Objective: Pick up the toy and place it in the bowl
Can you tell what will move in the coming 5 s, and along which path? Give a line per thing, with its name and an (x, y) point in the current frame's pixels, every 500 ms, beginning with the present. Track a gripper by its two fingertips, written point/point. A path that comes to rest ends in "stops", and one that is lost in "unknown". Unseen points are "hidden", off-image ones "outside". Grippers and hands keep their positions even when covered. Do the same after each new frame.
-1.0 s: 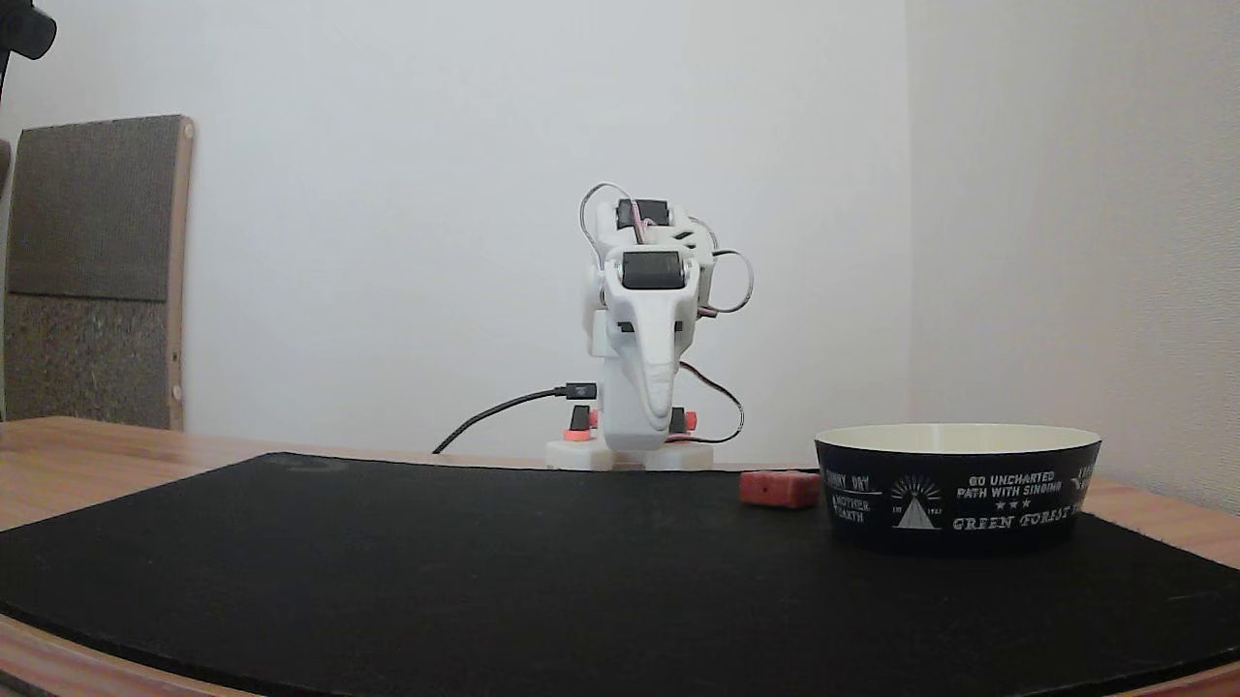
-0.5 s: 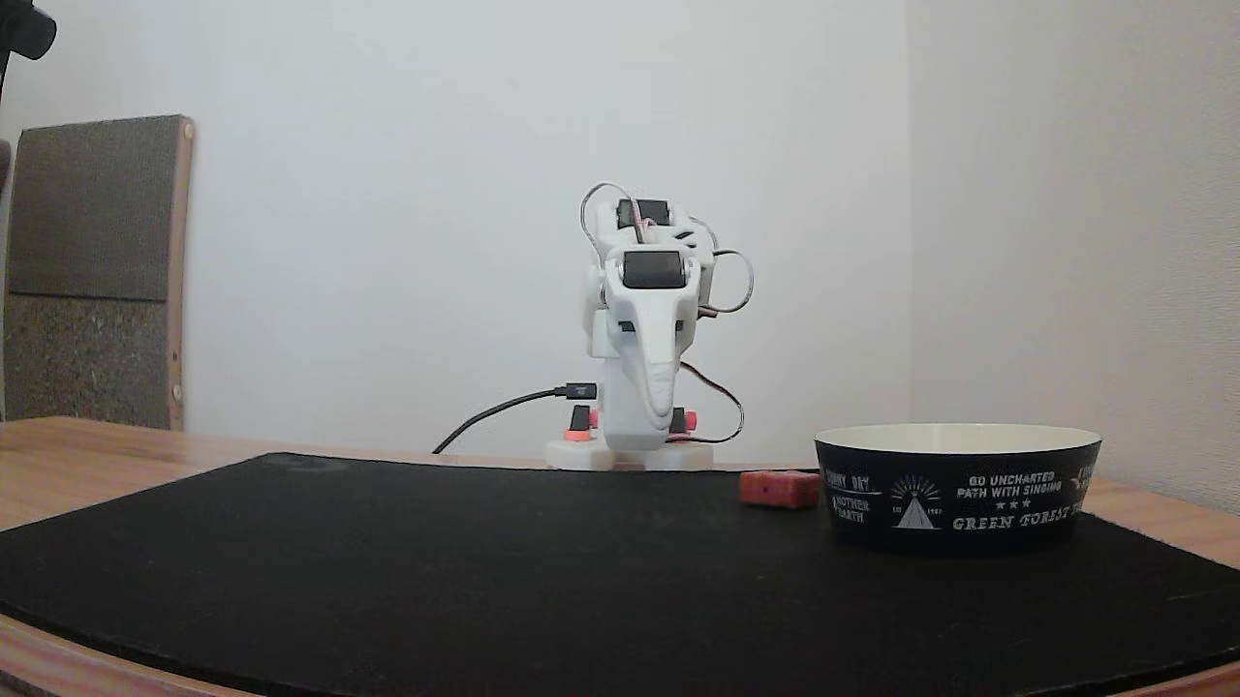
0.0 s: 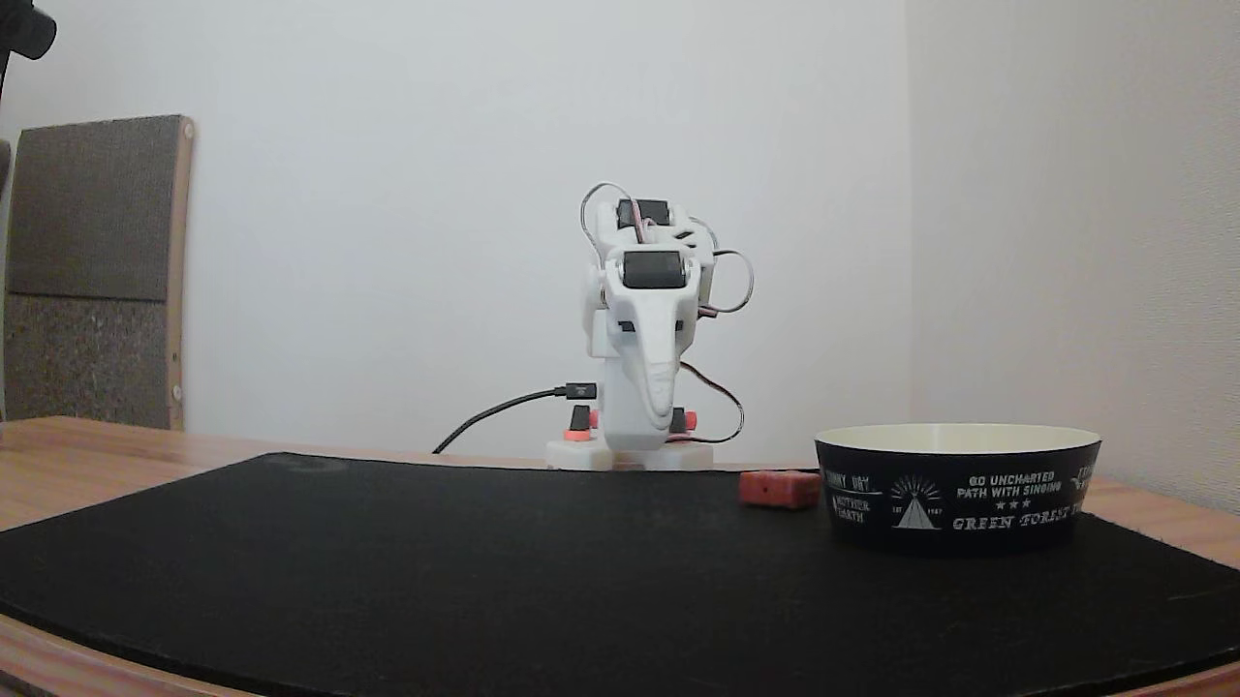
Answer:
white robot gripper: (661, 428)/(661, 416) (661, 428)/(663, 407) (670, 430)/(676, 316) (659, 428)/(668, 308) (659, 446)/(733, 396) (669, 451)/(788, 442) (688, 455)/(820, 443) (691, 484)/(825, 476) (688, 496)/(818, 498) (690, 498)/(820, 500) (715, 505)/(750, 509)

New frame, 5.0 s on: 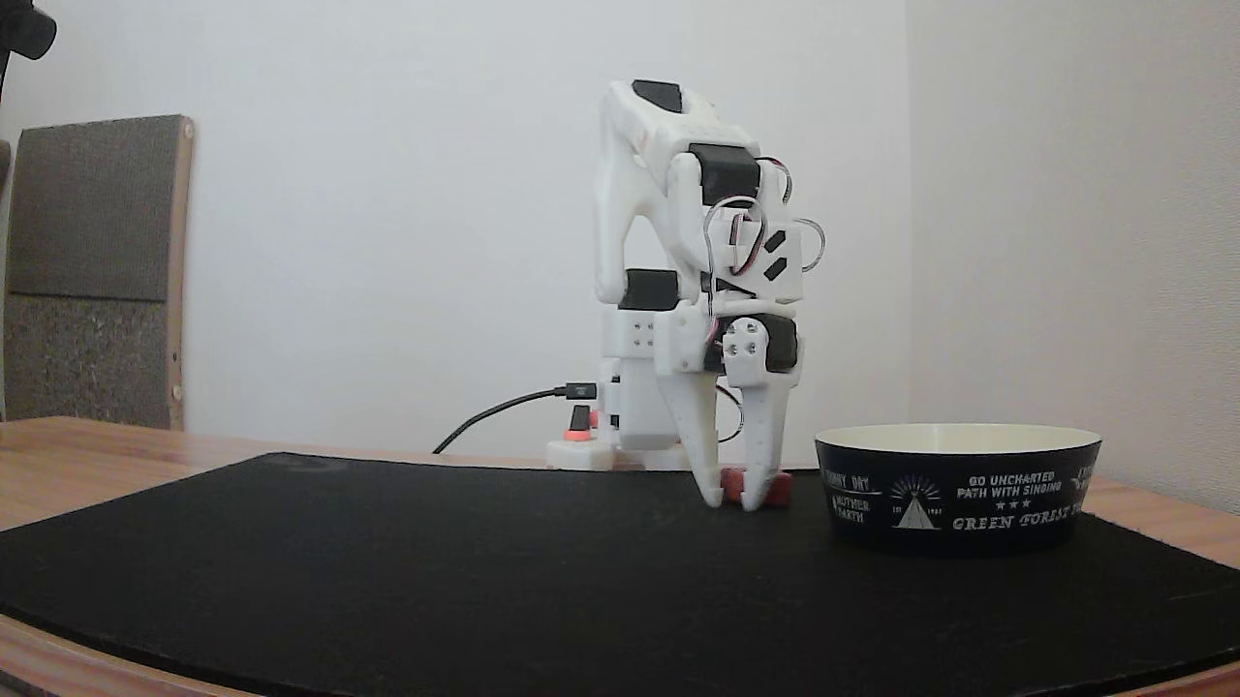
white robot gripper: (715, 505)/(750, 509) (718, 470)/(737, 469) (744, 432)/(763, 429) (774, 460)/(795, 458) (770, 464)/(790, 462) (765, 469)/(784, 467) (751, 482)/(772, 480) (732, 487)/(755, 485) (734, 458)/(754, 455) (759, 346)/(772, 332) (659, 405)/(661, 389)

